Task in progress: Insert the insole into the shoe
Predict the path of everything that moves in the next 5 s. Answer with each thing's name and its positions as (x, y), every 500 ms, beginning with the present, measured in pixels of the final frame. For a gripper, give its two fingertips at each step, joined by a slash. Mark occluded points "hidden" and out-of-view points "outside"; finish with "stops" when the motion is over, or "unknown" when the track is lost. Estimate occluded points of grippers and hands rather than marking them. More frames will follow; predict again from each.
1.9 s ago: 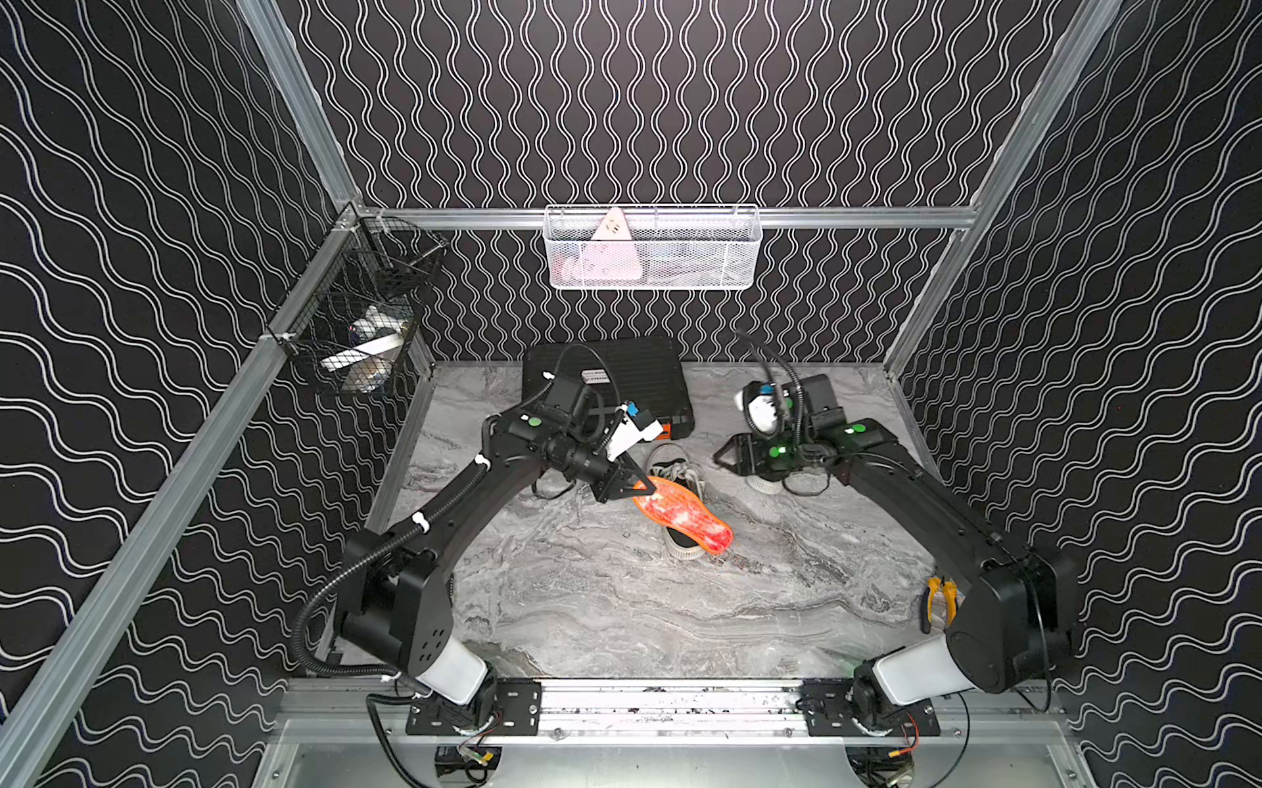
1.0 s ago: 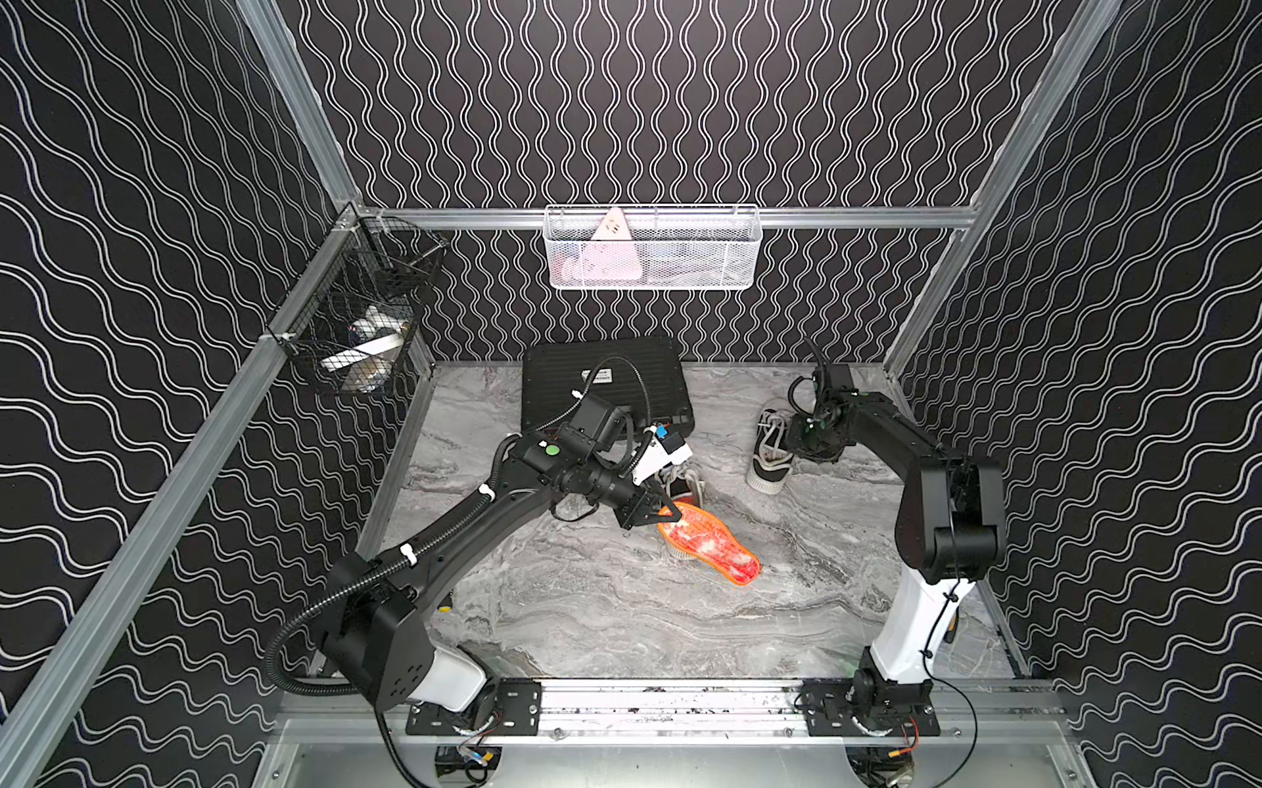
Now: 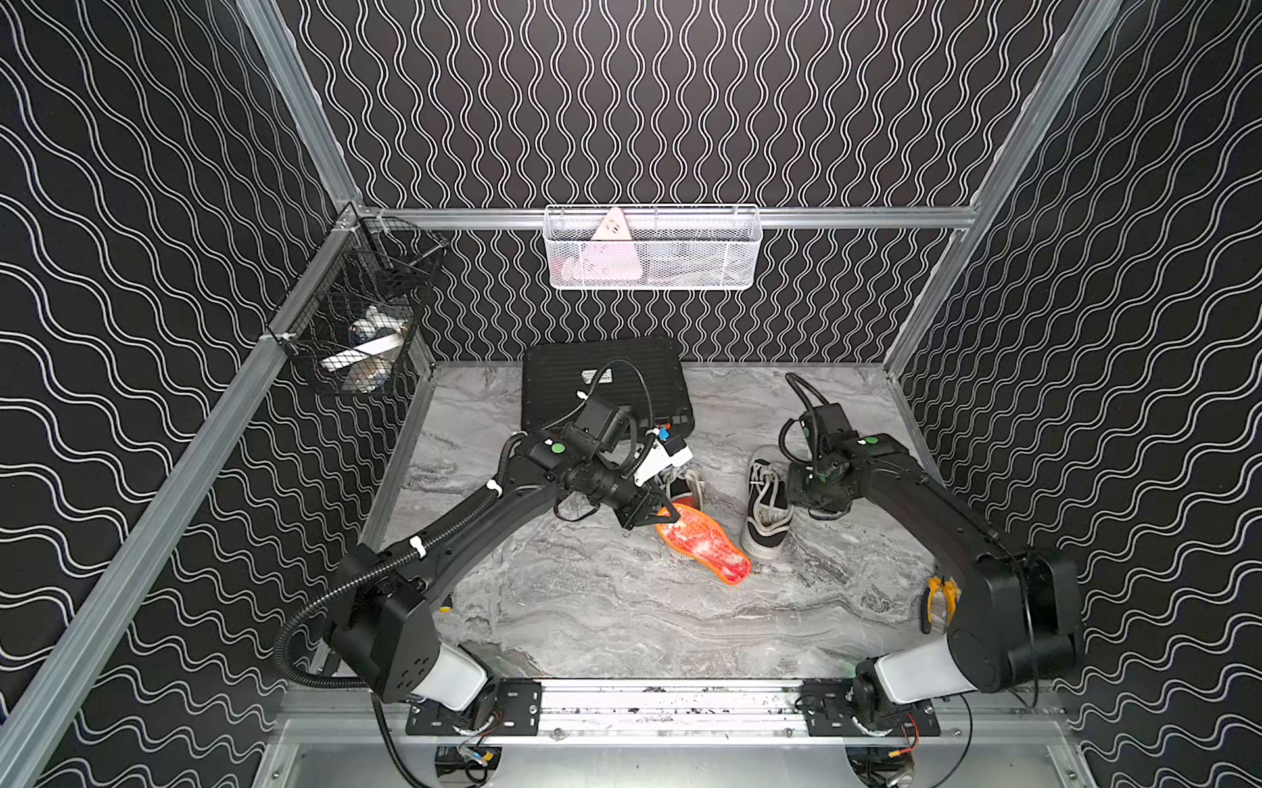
orange insole: (702, 542) (701, 541) (699, 540) (700, 540) (698, 540) (697, 536) (693, 516) (688, 509) stops
black and grey sneaker: (767, 504) (767, 504) (767, 504) (767, 504) (767, 504) (767, 504) (767, 504) (757, 511) (743, 520) (753, 516) (763, 512)
robot's left gripper: (677, 517)/(678, 518) (676, 517)/(677, 519) (673, 516)/(674, 517) (675, 513)/(676, 514) (675, 513)/(676, 515) (674, 511)/(674, 513) (671, 495)/(673, 496) (672, 486)/(673, 488) (659, 481)/(660, 483) stops
robot's right gripper: (790, 497)/(808, 501) (770, 487)/(783, 491) (771, 483)/(771, 484) (783, 453)/(783, 454) (762, 436)/(766, 437) (719, 442)/(733, 445) (776, 492)/(792, 500) (790, 507)/(792, 508) (759, 519)/(761, 519) (782, 487)/(800, 491) (774, 495)/(786, 512)

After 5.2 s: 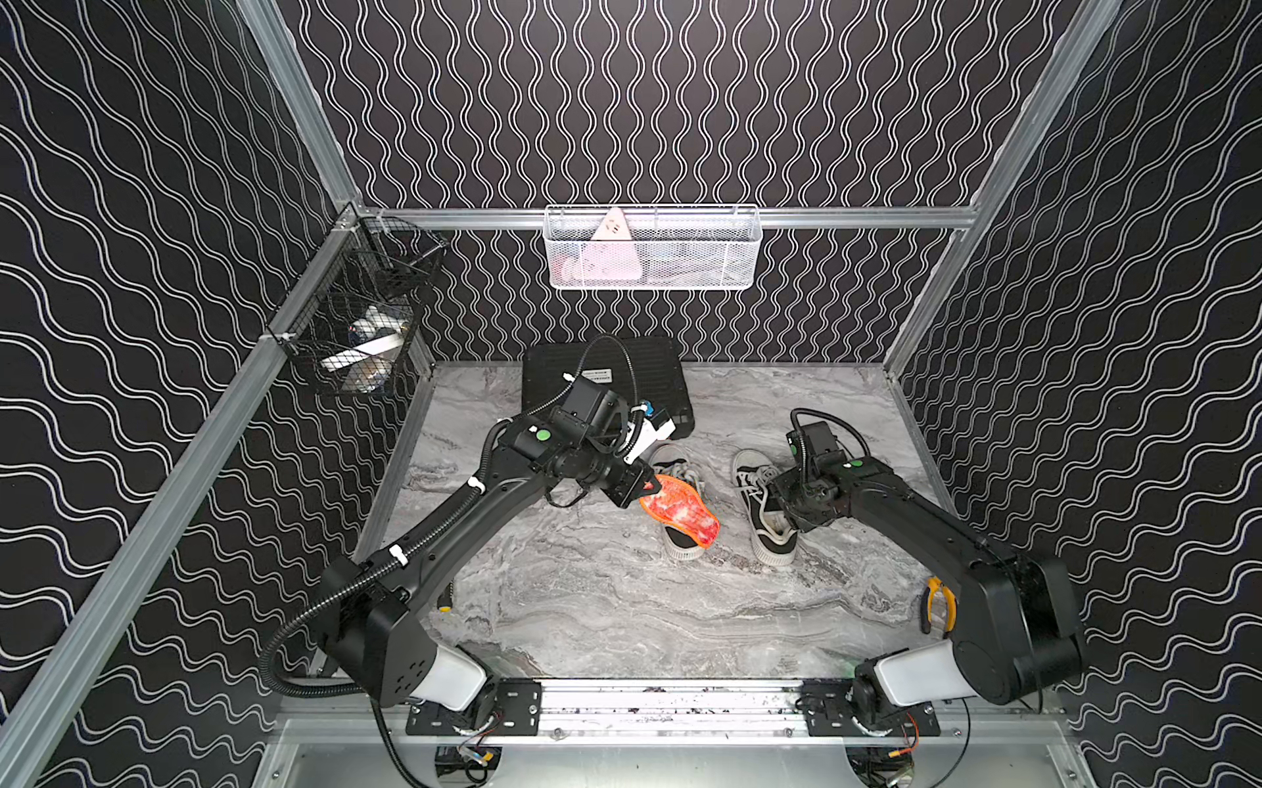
robot's right gripper: (777, 496)/(787, 514) (770, 496)/(780, 519) (764, 506)/(777, 533) (775, 505)/(776, 506) (773, 463)/(774, 464) (789, 480)/(796, 487) (771, 503)/(786, 525) (774, 497)/(786, 518) (784, 482)/(785, 483) (780, 484)/(790, 495) (769, 489)/(785, 510)

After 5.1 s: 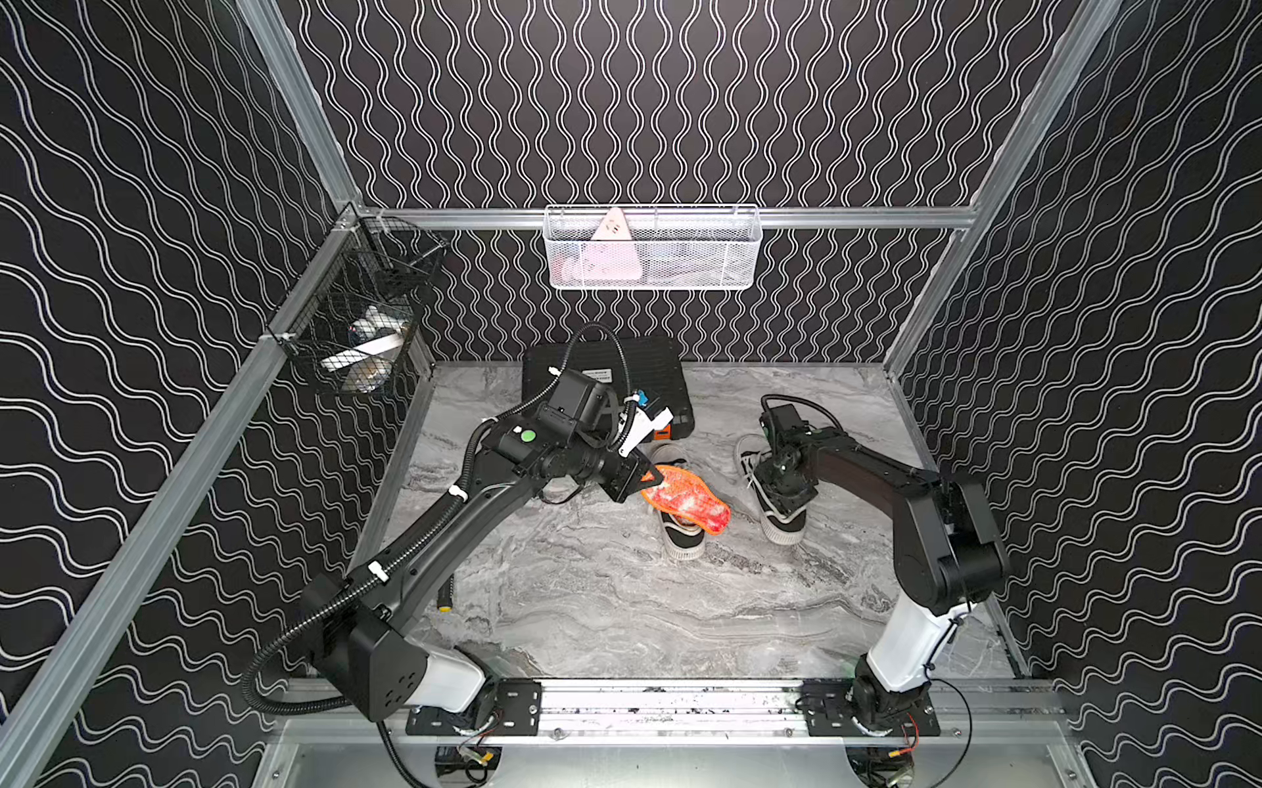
robot's right gripper: (767, 485)/(783, 506) (779, 506)/(781, 508) (782, 478)/(782, 478) (776, 506)/(784, 511) (764, 467)/(786, 485) (772, 479)/(792, 499) (786, 503)/(808, 526) (785, 483)/(805, 503) (776, 497)/(790, 516) (785, 487)/(786, 488) (773, 466)/(774, 468)

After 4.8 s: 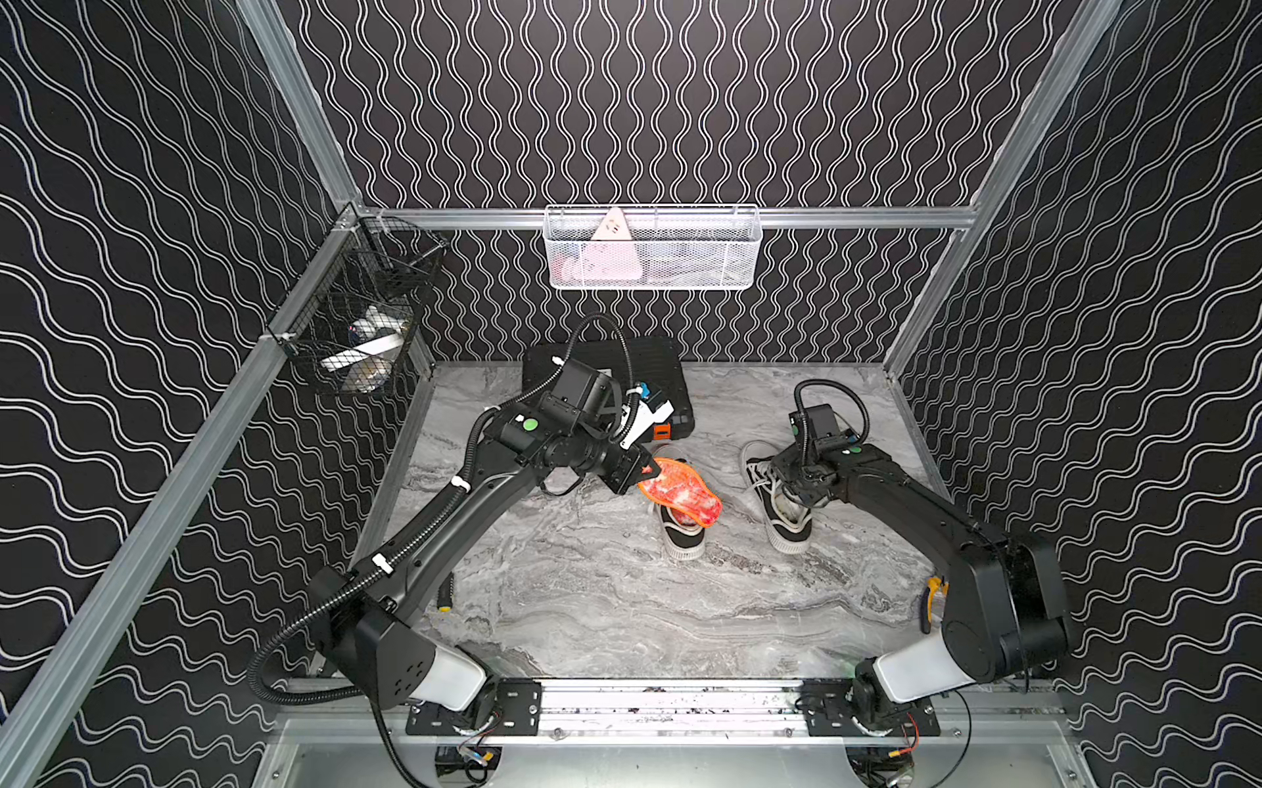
orange insole: (680, 491) (679, 499) (679, 507) (692, 504) (710, 509) (716, 526) (721, 543) (714, 516) (720, 522) (714, 520) (725, 528)
black and grey sneaker: (779, 502) (761, 500) (740, 497) stops
robot's left gripper: (657, 470)/(658, 472) (657, 476)/(658, 477) (654, 491)/(655, 492) (664, 480)/(666, 481) (694, 484)/(695, 485) (691, 492)/(692, 493) (686, 489)/(687, 489) (645, 470)/(656, 480) (647, 463)/(655, 486) (664, 456)/(671, 485) (665, 479)/(669, 512)
robot's right gripper: (785, 474)/(786, 475) (748, 467)/(750, 469) (707, 452)/(716, 460) (746, 439)/(767, 456) (721, 448)/(733, 455) (707, 477)/(714, 479) (700, 503)/(700, 503) (698, 477)/(698, 477) (699, 483)/(699, 484) (688, 483)/(688, 484) (699, 494)/(700, 494)

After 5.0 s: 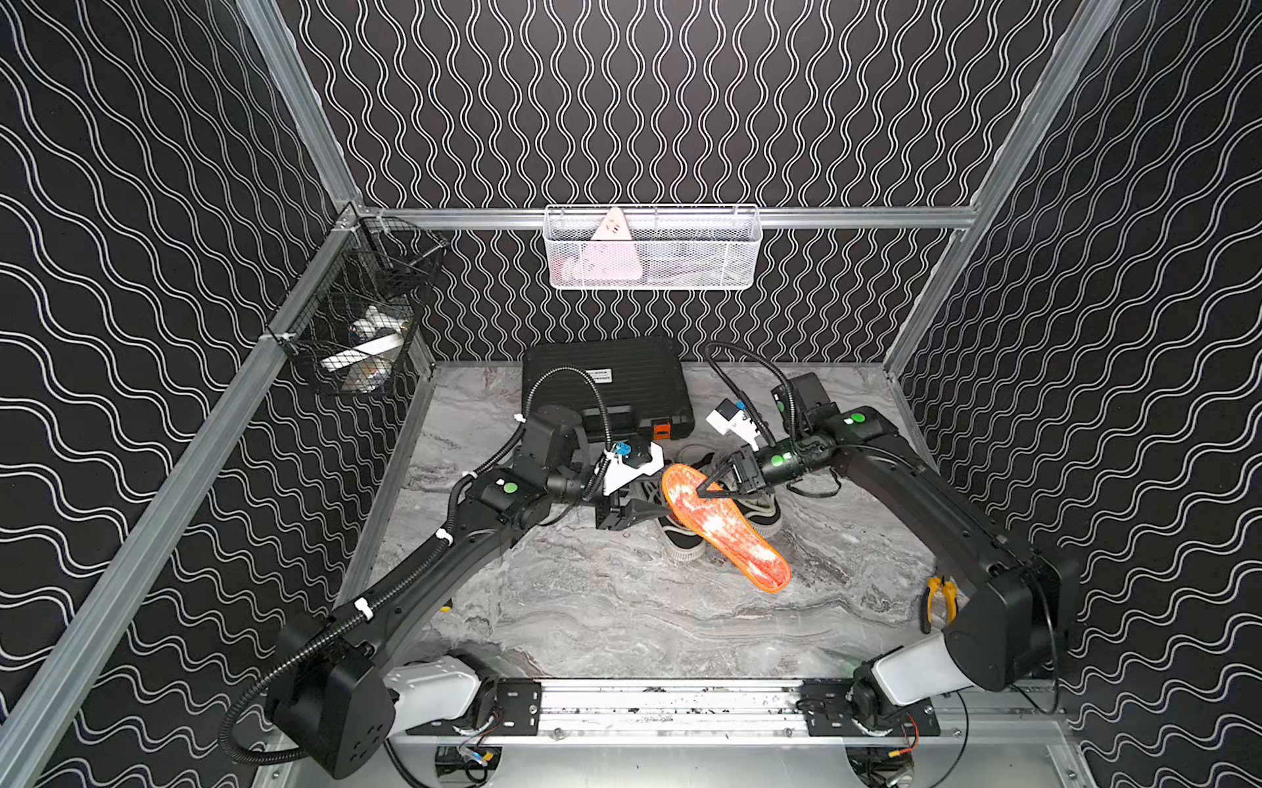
robot's left gripper: (665, 478)/(669, 510) (668, 493)/(671, 518) (666, 511)/(666, 513) (668, 510)/(668, 512) (671, 507)/(671, 509) (677, 506)/(677, 508) (683, 490)/(683, 492) (669, 487)/(669, 515) (667, 479)/(669, 509) (673, 461)/(674, 487) (679, 485)/(678, 506)
robot's right gripper: (698, 493)/(698, 493) (691, 504)/(692, 504) (684, 512)/(694, 503) (708, 492)/(711, 491) (707, 499)/(706, 499) (699, 515)/(694, 514) (696, 509)/(701, 506) (706, 507)/(706, 506) (710, 522)/(710, 522) (717, 509)/(717, 509) (708, 502)/(709, 502)

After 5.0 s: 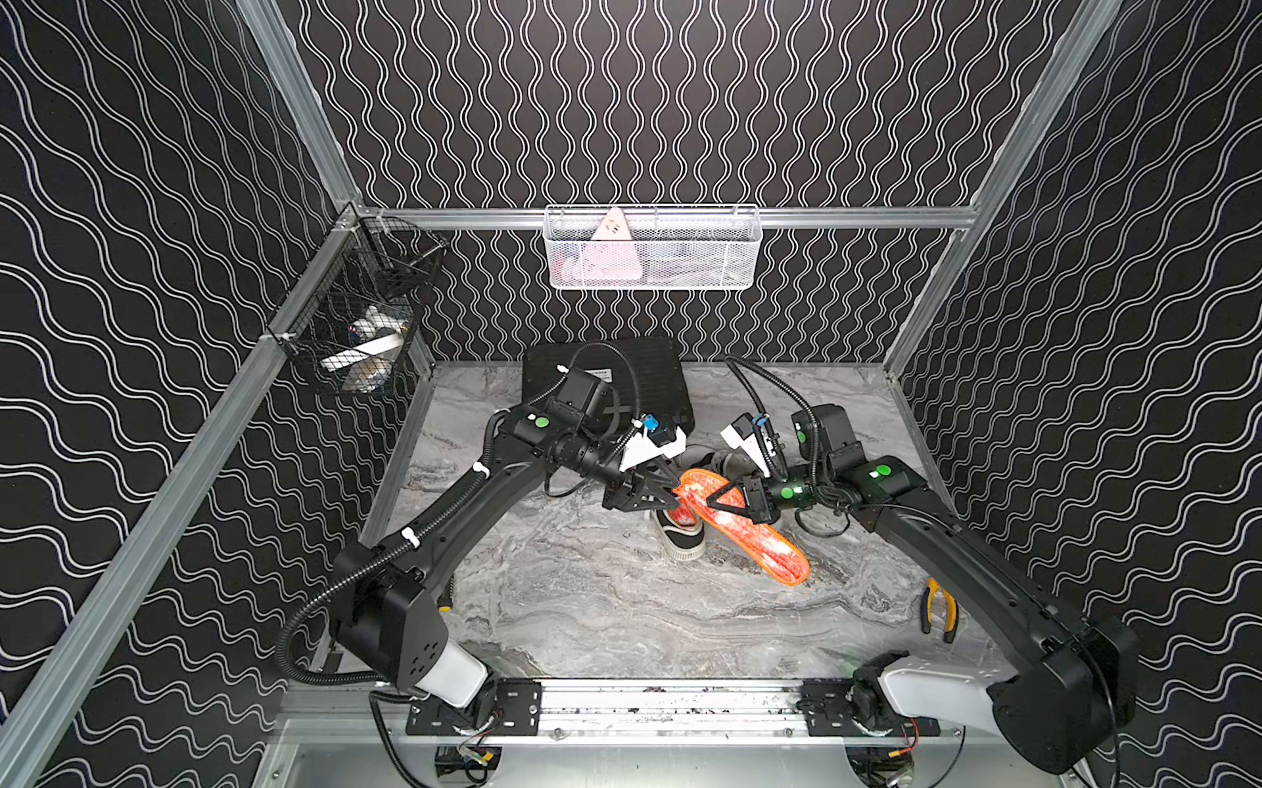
orange insole: (741, 526) (732, 530) (727, 523) (723, 514) (718, 522) (712, 530) (711, 517) (715, 515) (748, 500) (806, 496) (828, 512)
robot's left gripper: (679, 485)/(678, 506) (669, 463)/(672, 486) (679, 492)/(679, 493) (685, 487)/(685, 488) (690, 486)/(691, 486) (681, 481)/(682, 481) (677, 479)/(678, 479) (675, 475)/(676, 475) (684, 430)/(690, 429) (705, 463)/(717, 468) (719, 468)/(733, 475)
robot's right gripper: (707, 502)/(707, 502) (702, 513)/(702, 512) (696, 508)/(697, 507) (702, 515)/(723, 484) (683, 521)/(700, 487) (670, 530)/(691, 493) (674, 509)/(694, 479) (688, 501)/(702, 482) (708, 501)/(722, 485) (793, 476)/(815, 475) (799, 491)/(820, 494)

